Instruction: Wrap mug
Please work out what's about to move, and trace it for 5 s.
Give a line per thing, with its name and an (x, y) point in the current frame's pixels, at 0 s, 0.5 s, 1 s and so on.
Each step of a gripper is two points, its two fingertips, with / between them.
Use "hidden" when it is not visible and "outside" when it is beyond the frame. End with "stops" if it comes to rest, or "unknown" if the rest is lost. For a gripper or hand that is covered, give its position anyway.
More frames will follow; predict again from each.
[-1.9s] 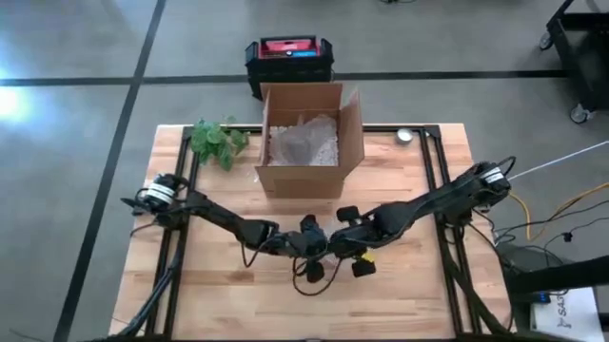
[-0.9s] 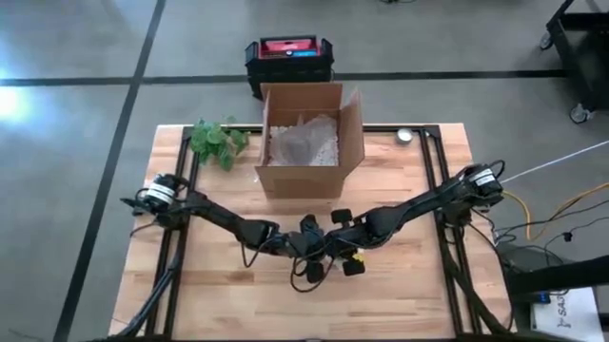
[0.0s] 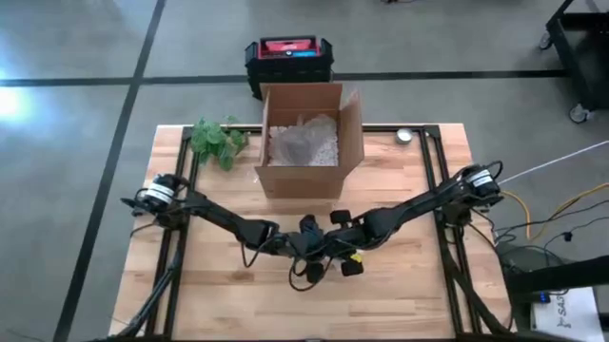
left gripper: (333, 246)/(333, 250) (333, 246)/(333, 250) (333, 246)/(333, 250) (333, 246)/(333, 250) (333, 246)/(333, 250) (333, 245)/(333, 250) (328, 240)/(330, 249) (323, 237)/(327, 249) (329, 242)/(331, 247) stops

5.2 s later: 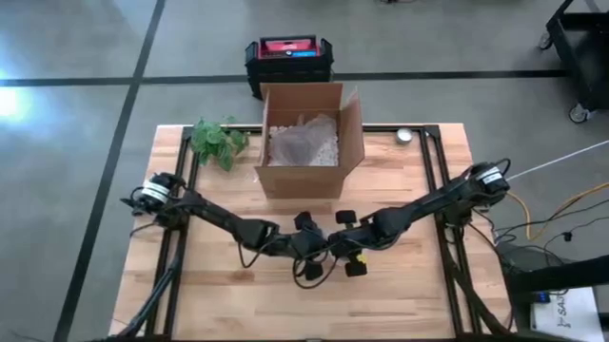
bubble-wrapped mug: (330, 246) (330, 246) (330, 246) (330, 246) (330, 246) (331, 246) (332, 247) (332, 247) (333, 244) (326, 192) (307, 101)
left gripper: (330, 243)/(331, 247) (333, 242)/(333, 247) (334, 244)/(334, 247) (334, 244)/(334, 248) (335, 244)/(335, 247) (336, 244)/(336, 247) (337, 244)/(337, 247) (336, 245)/(336, 247) (327, 244)/(327, 247) (306, 238)/(306, 240) (290, 228)/(290, 230)
right gripper: (324, 247)/(325, 251) (325, 246)/(326, 251) (324, 245)/(326, 251) (322, 245)/(323, 251) (322, 246)/(323, 251) (326, 248)/(328, 255) (332, 252)/(338, 265) (332, 249)/(337, 262) (334, 247)/(338, 258) (330, 196)/(334, 207) (311, 109)/(313, 118)

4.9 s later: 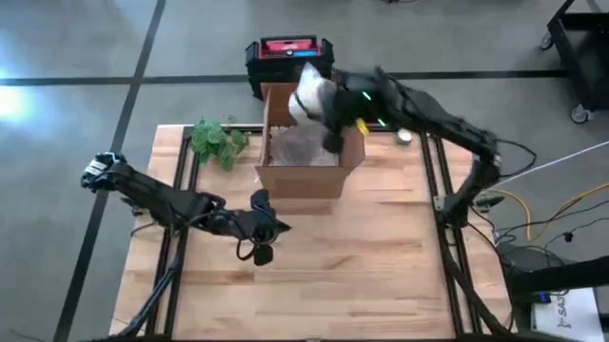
bubble-wrapped mug: (308, 96) (303, 119) stops
left gripper: (291, 227)/(291, 229) (288, 230)/(288, 232) (288, 230)/(288, 232) (289, 229)/(289, 231) (284, 225)/(284, 227) (263, 207)/(263, 209) (254, 203)/(254, 205) (251, 204)/(251, 206) (248, 203)/(248, 205) stops
right gripper: (315, 105)/(317, 115) (297, 123)/(301, 129) (296, 126)/(302, 134) (309, 124)/(312, 139) (324, 129)/(326, 148) (347, 165)/(348, 174) (359, 184)/(359, 186) (370, 190)/(370, 192) (379, 193)/(379, 195) (382, 191)/(382, 193) (382, 189)/(382, 191)

